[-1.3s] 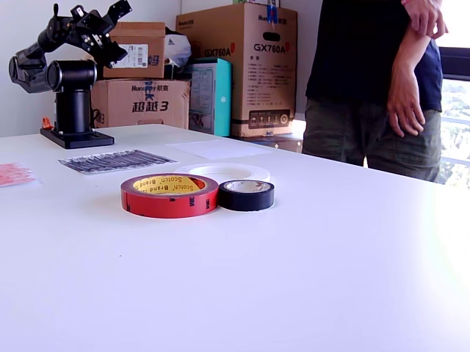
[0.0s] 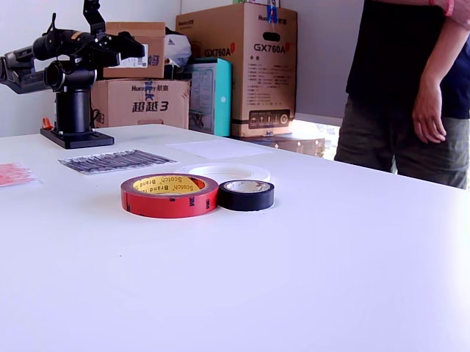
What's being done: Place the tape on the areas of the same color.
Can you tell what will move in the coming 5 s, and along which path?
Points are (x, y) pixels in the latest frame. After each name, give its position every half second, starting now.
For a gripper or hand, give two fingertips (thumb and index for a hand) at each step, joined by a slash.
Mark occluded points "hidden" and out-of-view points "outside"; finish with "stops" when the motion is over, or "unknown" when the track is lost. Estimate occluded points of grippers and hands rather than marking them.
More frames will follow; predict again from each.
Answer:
black robot gripper: (137, 54)/(143, 51) (137, 53)/(143, 50) (137, 52)/(144, 50) (137, 52)/(144, 49) (137, 52)/(144, 49) (137, 45)/(144, 42) (134, 12)/(141, 8) outside outside outside outside

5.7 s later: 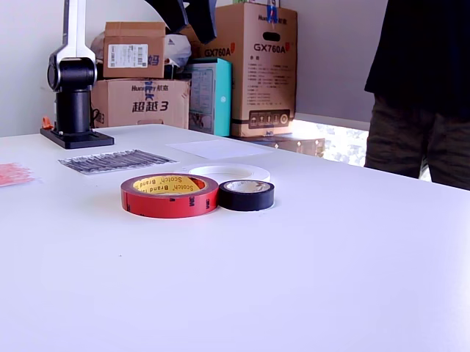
white tape roll: (225, 177) (225, 177) (225, 177) (225, 177) (225, 177) (227, 165) (233, 136) (240, 106) (227, 112) (209, 141) (217, 144)
black robot gripper: (180, 30)/(209, 40) (202, 103)/(226, 106) (214, 147)/(234, 145) (217, 161)/(235, 156) (218, 168)/(234, 160) (222, 161)/(236, 153) (232, 133)/(244, 128) (243, 106)/(251, 103) (227, 112)/(232, 109) (209, 142)/(213, 137) (217, 144)/(220, 140)

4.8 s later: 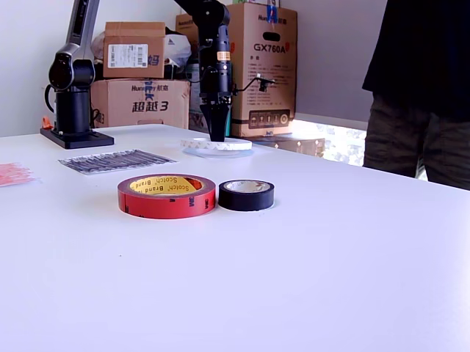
red tape roll: (167, 196) (167, 196) (167, 196) (167, 196) (167, 196) (167, 196) (167, 196) (167, 196) (167, 196) (113, 205) (77, 212)
black robot gripper: (217, 144)/(220, 140) (217, 143)/(220, 139) (220, 142)/(217, 138) (224, 114)/(219, 110) (228, 85)/(221, 81) (193, 49)/(209, 53) (156, 40)/(195, 50) (160, 139)/(197, 140) (168, 161)/(203, 159) (153, 162)/(190, 160) (108, 157)/(151, 152)
hand with pink wristband on the left: outside outside outside outside (398, 142)/(394, 145) (411, 140)/(411, 144) (424, 137)/(427, 142) (429, 127)/(428, 134) (451, 108)/(451, 114) (466, 103)/(467, 108) (459, 116)/(460, 122)
hand on the right: outside outside outside outside outside outside outside outside (286, 188)/(278, 192) (179, 197)/(161, 190) outside

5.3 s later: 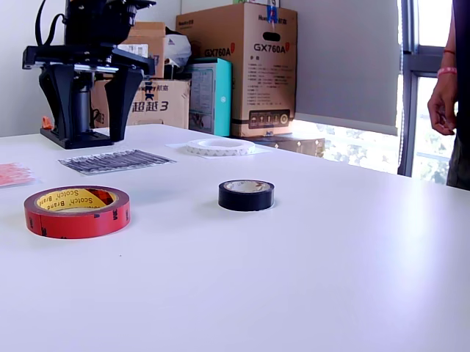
red tape roll: (77, 212) (85, 212) (145, 214) (250, 213) (250, 213) (181, 216) (108, 216) (108, 216) (108, 216) (108, 216) (110, 213)
black tape roll: (246, 195) (246, 195) (250, 194) (266, 190) stops
black robot gripper: (68, 148)/(117, 141) (35, 137)/(87, 139) (95, 163)/(142, 162) (152, 152)/(191, 151) (204, 169)/(234, 167) (207, 172)/(239, 169) (135, 150)/(188, 151) (73, 174)/(126, 172) (105, 187)/(154, 183) (115, 198)/(160, 193) (136, 210)/(161, 205)
hand with pink wristband on the left: (451, 127)/(452, 133) (453, 119)/(455, 126) (466, 106)/(466, 114) (456, 122)/(455, 130) (452, 127)/(453, 133) (461, 114)/(457, 120) (460, 118)/(459, 127) (444, 124)/(444, 131) (445, 123)/(446, 130) (445, 122)/(446, 128) (437, 120)/(438, 128)
hand on the right: outside outside (237, 188)/(201, 194) (413, 150)/(405, 158) outside (288, 194)/(241, 217) (435, 144)/(422, 136) outside outside outside outside

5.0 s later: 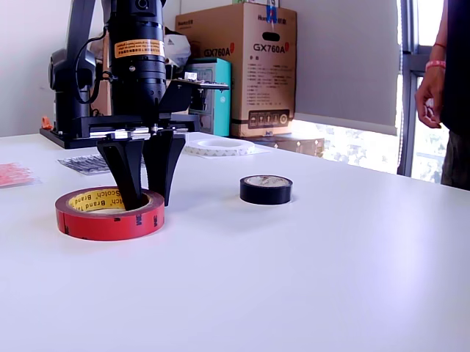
red tape roll: (110, 213) (112, 191) (122, 112) (59, 77) (16, 113) (3, 135) (0, 144) (0, 159) (0, 172) stops
black robot gripper: (136, 210)/(161, 205) (141, 188)/(158, 185) (143, 109)/(160, 108) (76, 74)/(91, 74) (37, 113)/(51, 113) (20, 135)/(33, 137) (7, 143)/(21, 145) (2, 153)/(18, 153) (6, 135)/(24, 134) (55, 67)/(86, 71) (180, 46)/(208, 52)
hand with pink wristband on the left: (437, 120)/(438, 128) (437, 122)/(439, 129) (444, 126)/(446, 132) (443, 124)/(444, 131) (443, 124)/(445, 131) (445, 125)/(446, 131) (446, 125)/(448, 131) (447, 125)/(449, 131) (447, 125)/(449, 131) (445, 126)/(448, 132) (433, 138)/(429, 145)

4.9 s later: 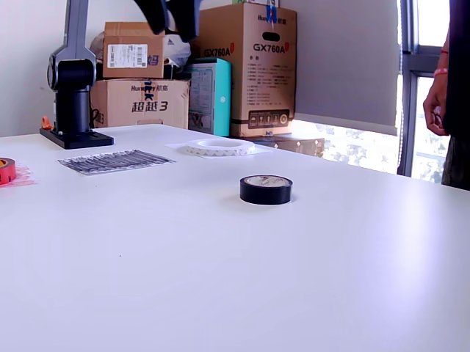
black tape roll: (266, 190) (266, 190) (183, 164) (183, 164) (183, 164) (183, 164) (305, 314) (310, 318) (286, 257) (263, 197) (263, 197)
black robot gripper: (159, 33)/(189, 40) (264, 96)/(283, 99) (258, 164)/(276, 161) (216, 110)/(236, 112) (182, 118)/(201, 119) (153, 166)/(170, 162) (179, 121)/(197, 122) (162, 59)/(189, 67) (180, 70)/(216, 79) (198, 81)/(242, 90) (211, 99)/(239, 103)
hand with pink wristband on the left: (444, 128)/(446, 134) (390, 180)/(361, 190) (312, 175)/(267, 183) (412, 154)/(398, 163) (364, 147)/(352, 155) (218, 150)/(187, 155) (460, 133)/(453, 164) (457, 133)/(455, 140) (457, 131)/(456, 139) (457, 130)/(457, 137) (449, 133)/(449, 141)

